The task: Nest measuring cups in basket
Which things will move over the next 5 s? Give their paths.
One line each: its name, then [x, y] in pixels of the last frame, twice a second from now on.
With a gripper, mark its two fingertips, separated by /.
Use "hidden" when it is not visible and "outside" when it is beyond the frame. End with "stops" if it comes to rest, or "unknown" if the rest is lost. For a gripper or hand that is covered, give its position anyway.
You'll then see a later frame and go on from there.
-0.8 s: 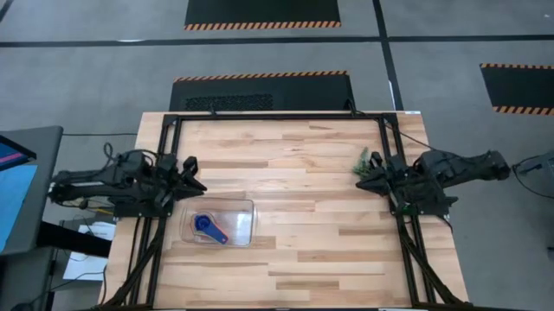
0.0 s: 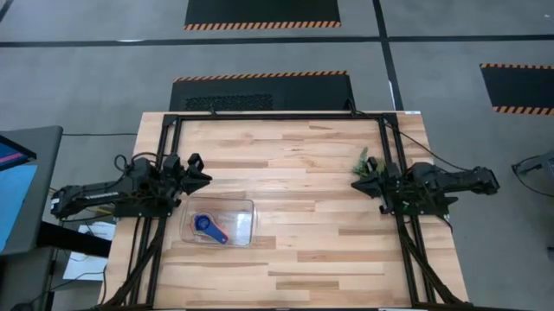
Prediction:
robot's left gripper: [212, 180]/[210, 183] [218, 188]/[217, 191] [208, 214]/[205, 217] [221, 182]/[220, 185] [220, 174]/[221, 177] stops

